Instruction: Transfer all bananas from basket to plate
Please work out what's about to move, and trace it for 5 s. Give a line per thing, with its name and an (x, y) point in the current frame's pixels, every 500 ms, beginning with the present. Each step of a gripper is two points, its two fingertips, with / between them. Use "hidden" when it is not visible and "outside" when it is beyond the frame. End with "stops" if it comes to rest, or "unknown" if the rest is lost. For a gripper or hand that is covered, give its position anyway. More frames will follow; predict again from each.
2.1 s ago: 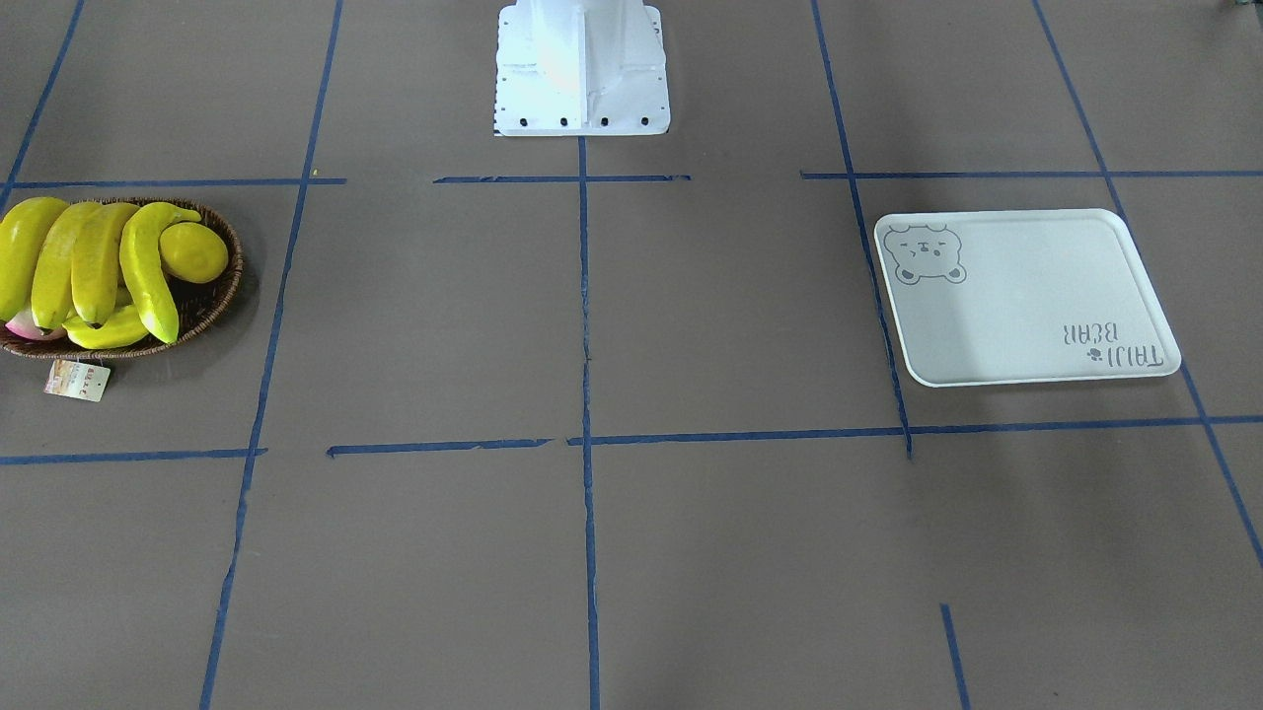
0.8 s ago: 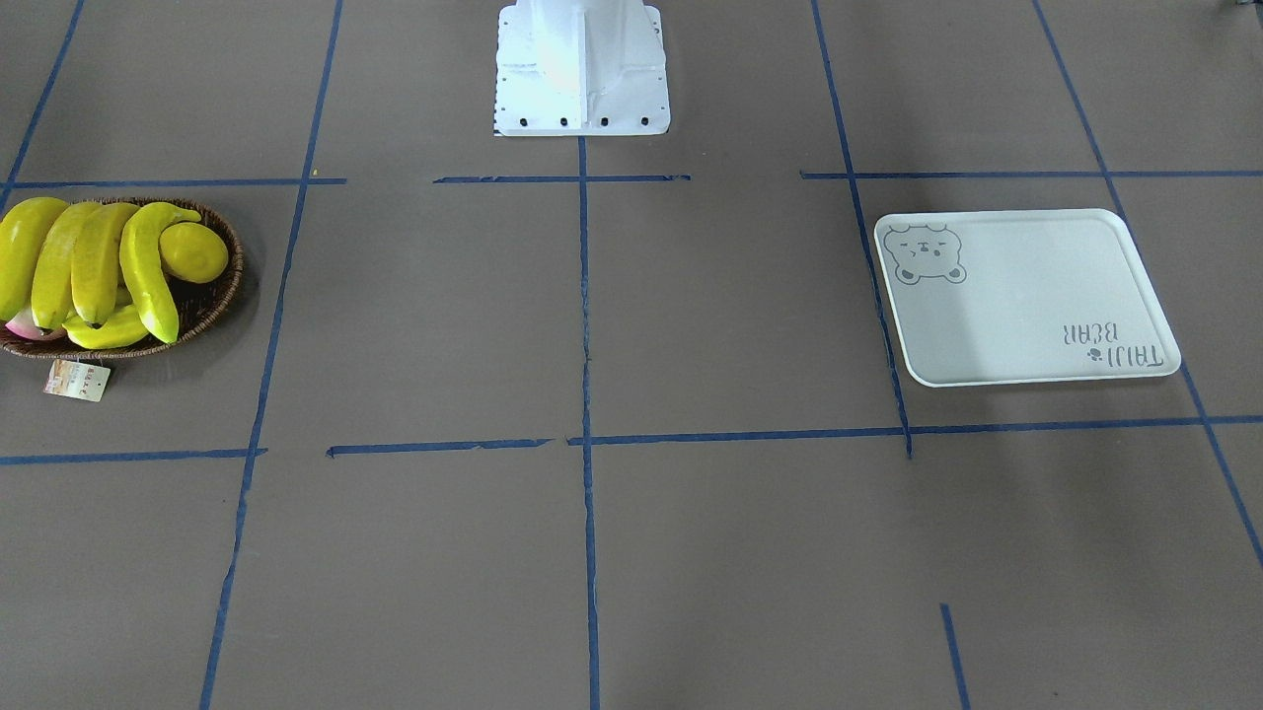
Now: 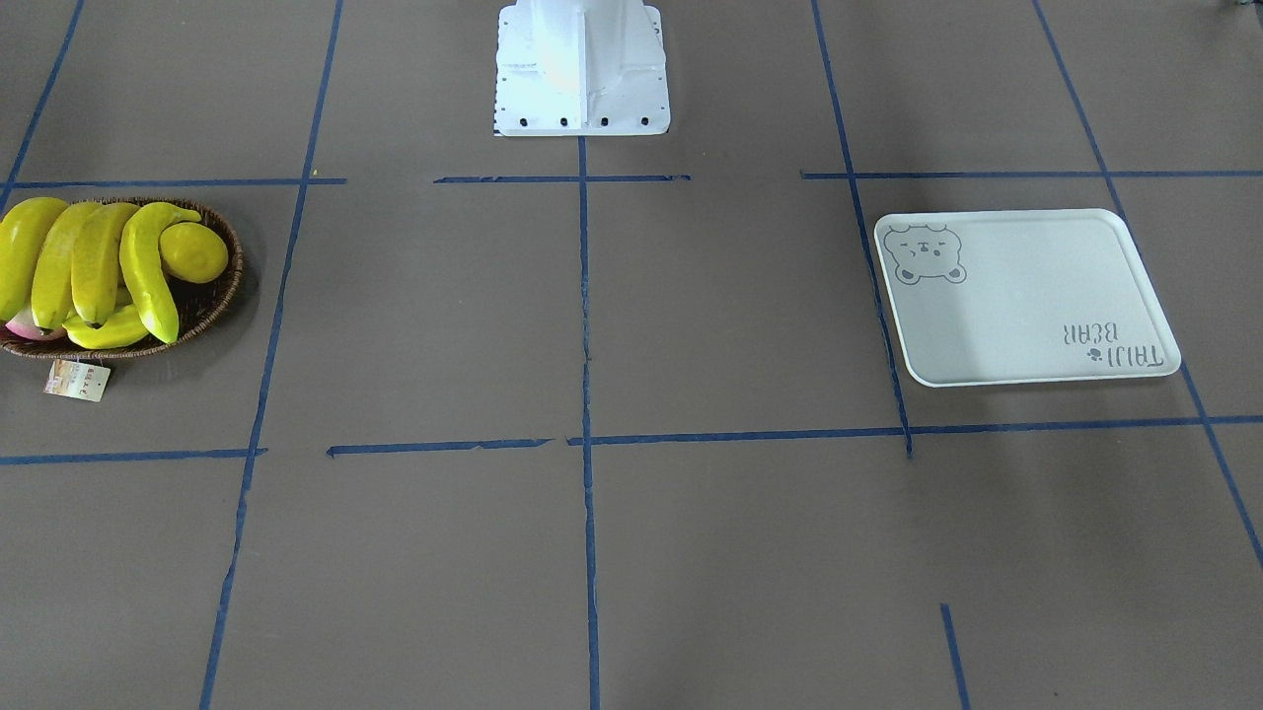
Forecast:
robot's right gripper: outside outside outside outside outside outside (3, 192)/outside (37, 203)/outside (40, 213)/outside (47, 214)/outside (52, 217)/outside

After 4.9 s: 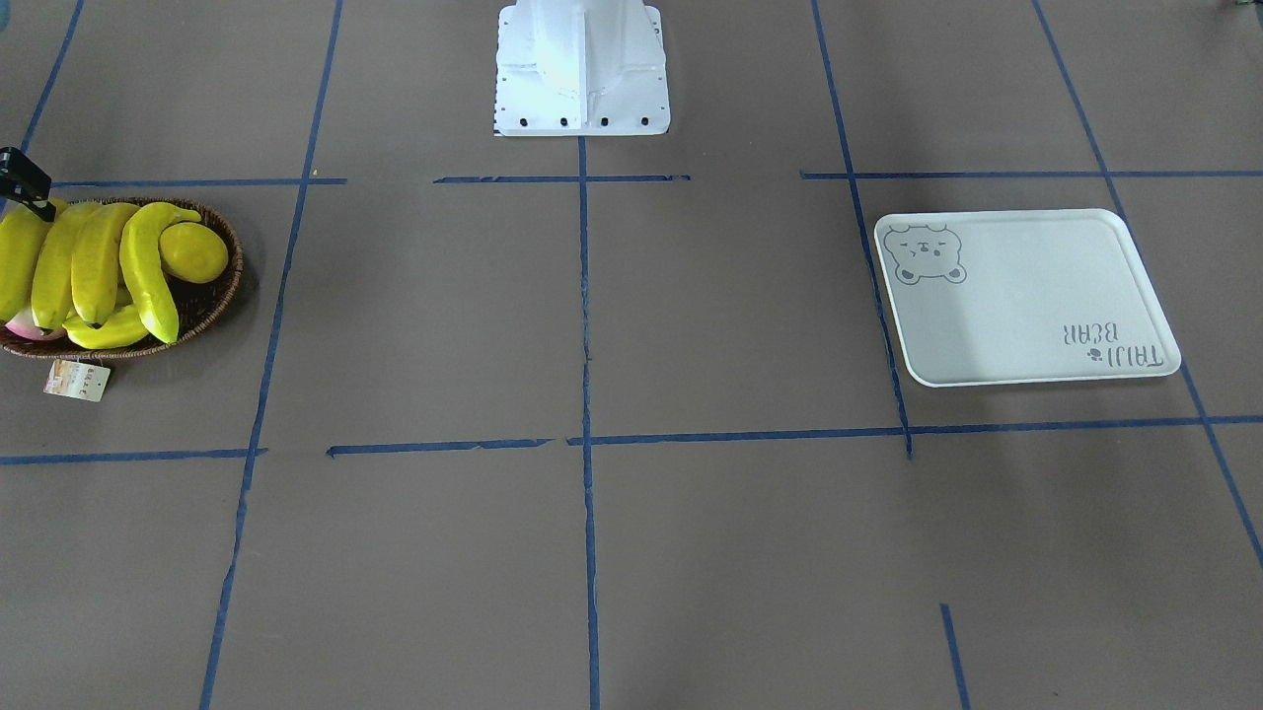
yellow banana: (20, 250) (19, 252) (18, 252) (14, 252) (9, 227) (5, 200) (7, 192) (19, 212) (101, 230) (267, 245) (421, 251)
robot's left gripper: outside outside outside outside outside outside outside outside outside/(1227, 278) (1054, 341)/(1001, 334) (804, 324)/(754, 317)
robot's right gripper: (52, 216)/outside (53, 219)/outside (49, 221)/outside (42, 224)/(10, 226) (39, 220)/(8, 224) (12, 187)/outside outside outside (122, 233)/(84, 243) (332, 220)/(299, 229) (443, 208)/(413, 221)

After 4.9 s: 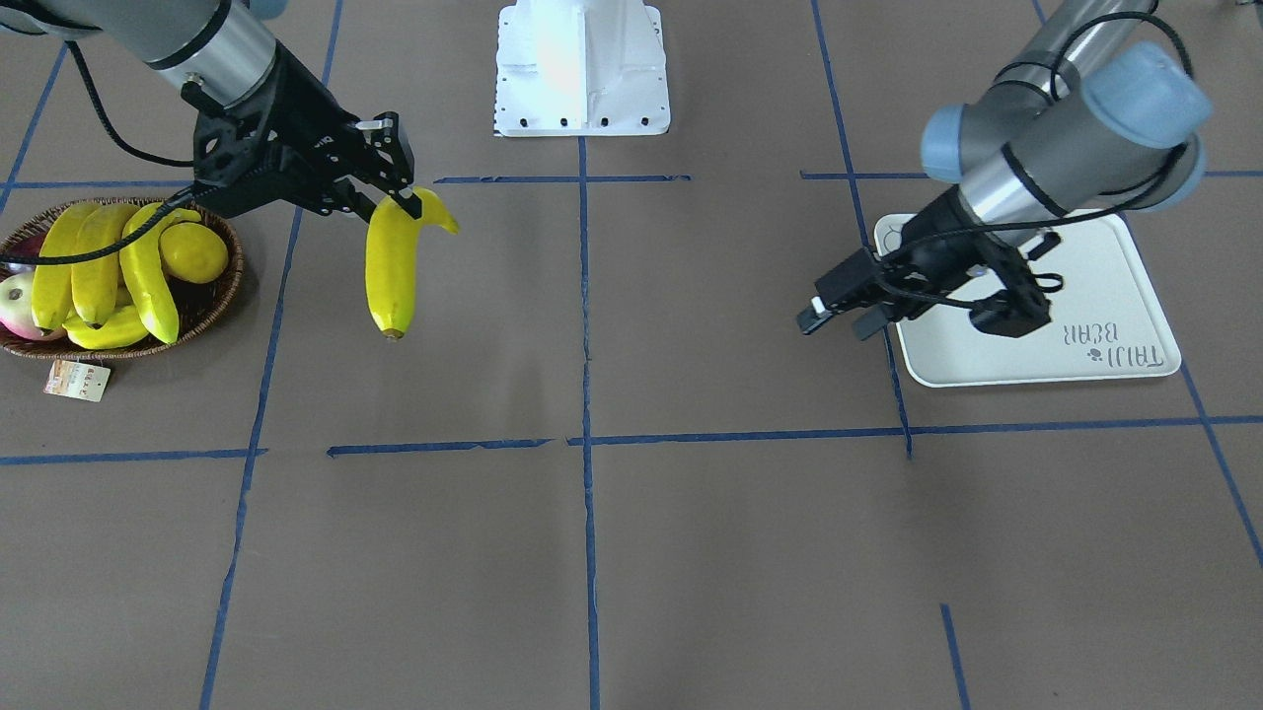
yellow banana: (397, 256) (510, 233) (553, 220) (582, 211) (590, 213) (597, 214) (658, 240) (794, 301) (950, 304) (1103, 286) (1106, 288)
robot's left gripper: (855, 334)/(804, 328) (681, 268)/(629, 255) (615, 223)/(560, 203) (598, 212)/(543, 190) (579, 210)/(547, 197) (578, 211)/(552, 201) (623, 245)/(600, 239) (760, 308)/(737, 309) (1002, 336)/(979, 339) (1097, 296)/(1074, 302) (1114, 290)/(1091, 297)
robot's right gripper: (417, 211)/(387, 223) (524, 187)/(495, 203) (570, 166)/(542, 184) (587, 154)/(559, 173) (589, 152)/(560, 171) (606, 128)/(540, 169) (594, 115)/(523, 159) (509, 131)/(438, 169) (438, 165)/(366, 193) (403, 187)/(331, 208) (389, 196)/(318, 214)

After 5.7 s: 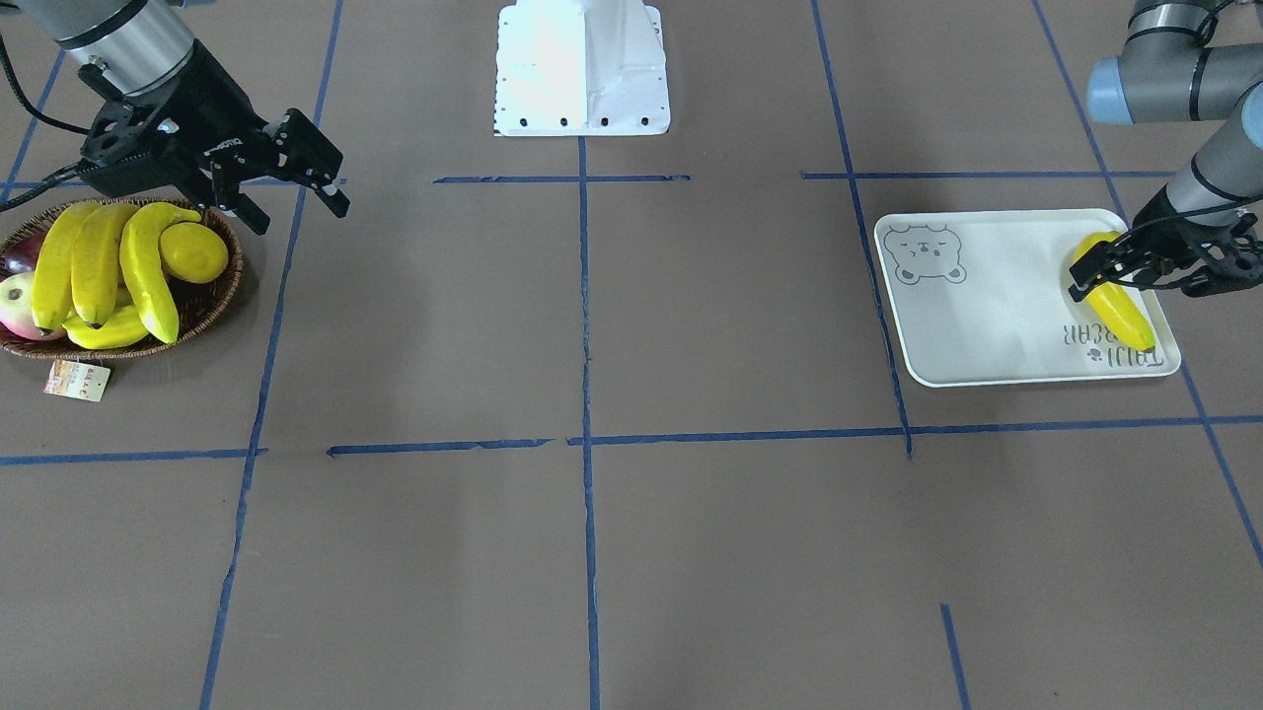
robot's right gripper: (344, 212)/(271, 228) (216, 221)/(136, 239) (145, 207)/(64, 221) (112, 199)/(34, 213) (113, 218)/(53, 230) (114, 229)/(63, 238) (120, 237)/(74, 245) (124, 238)/(79, 246) (129, 236)/(85, 245) (130, 236)/(95, 244) (134, 229)/(104, 236)

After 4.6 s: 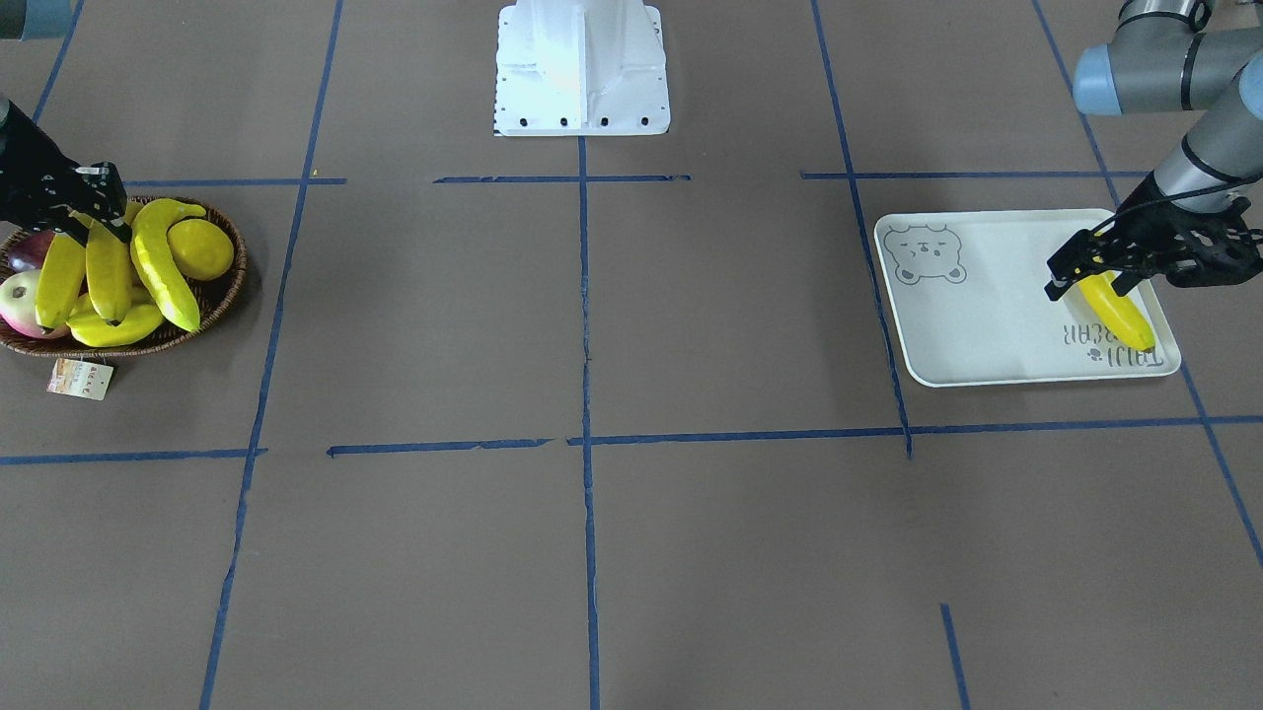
darker yellow banana: (108, 254) (98, 238) (88, 221) (131, 216) (231, 222) (375, 209) (467, 184) (531, 155) (567, 139) stops
robot's left gripper: (1112, 292)/(1050, 295) (1112, 293)/(1050, 296) (1111, 294)/(1049, 297) (1110, 295)/(1049, 298) (1077, 311)/(1016, 313) (909, 321)/(854, 324) (764, 271)/(712, 260) (667, 210)/(611, 182) (619, 173)/(563, 138) (601, 160)/(545, 123) (583, 150)/(545, 123)
robot's right gripper: (128, 237)/(97, 243) (134, 222)/(104, 230) (106, 202)/(77, 211) (96, 181)/(68, 193) (212, 192)/(185, 207) (386, 184)/(359, 199) (511, 145)/(485, 163) (565, 110)/(540, 132) (573, 102)/(549, 125) stops

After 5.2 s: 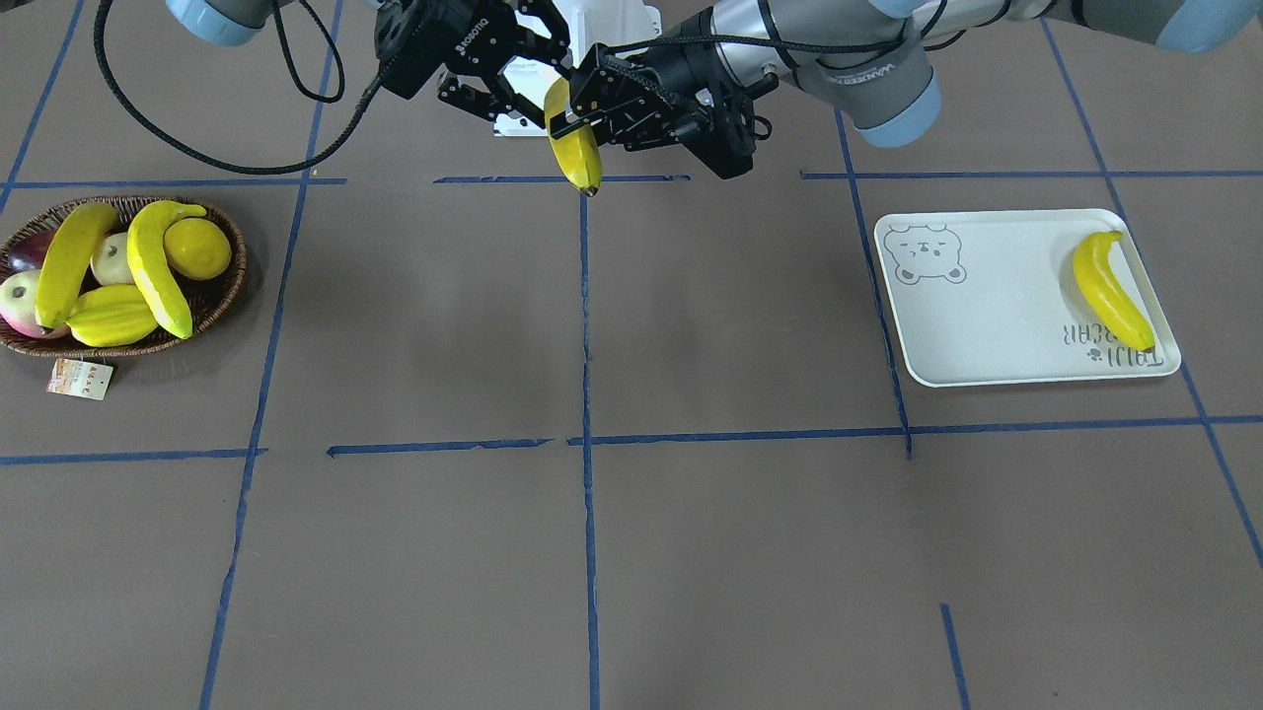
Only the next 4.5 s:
darker yellow banana: (572, 134) (578, 138) (699, 194) (838, 246) (978, 251) (1012, 262) (1047, 273) (1063, 281) stops
robot's left gripper: (574, 146)/(552, 130) (577, 147)/(557, 133) (656, 205)/(638, 198) (855, 269)/(840, 268) (985, 267)/(970, 269) (1055, 269)/(1039, 273) (1074, 279)/(1058, 284) (1089, 270)/(1047, 282) (1082, 253)/(1037, 263) (1057, 257)/(1009, 267)
robot's right gripper: (579, 92)/(552, 119) (590, 60)/(533, 117) (584, 69)/(526, 122) (560, 102)/(501, 148) (502, 141)/(444, 176) (474, 158)/(415, 189) (467, 163)/(408, 193) (438, 173)/(380, 201) (336, 190)/(278, 204) (246, 180)/(192, 191)

